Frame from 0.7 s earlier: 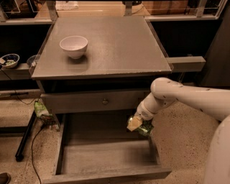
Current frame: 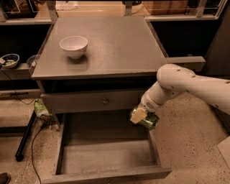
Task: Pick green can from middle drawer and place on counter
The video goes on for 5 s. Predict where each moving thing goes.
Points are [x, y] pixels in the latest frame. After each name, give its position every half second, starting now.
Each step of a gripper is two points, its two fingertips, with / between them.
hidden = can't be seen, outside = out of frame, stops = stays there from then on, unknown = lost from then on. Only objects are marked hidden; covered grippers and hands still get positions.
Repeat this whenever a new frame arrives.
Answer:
green can: [145, 118] [147, 117] [150, 115] [153, 113] [157, 110] [150, 95] [147, 79] [146, 75] [146, 66] [145, 56] [144, 50]
robot gripper: [133, 122]/[139, 114] [134, 121]/[141, 113] [137, 120]/[144, 111] [140, 118]/[147, 108] [143, 116]/[151, 106] [136, 102]/[144, 91] [133, 86]/[140, 75] [132, 82]/[140, 71] [132, 73]/[140, 62] [133, 63]/[140, 53] [132, 56]/[138, 46]

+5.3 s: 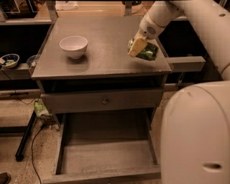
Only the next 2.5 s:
green can: [143, 50] [137, 51] [135, 52] [132, 54] stops
robot gripper: [130, 56]/[137, 46] [126, 57]/[132, 48] [124, 58]/[130, 49] [122, 60]/[128, 51] stops

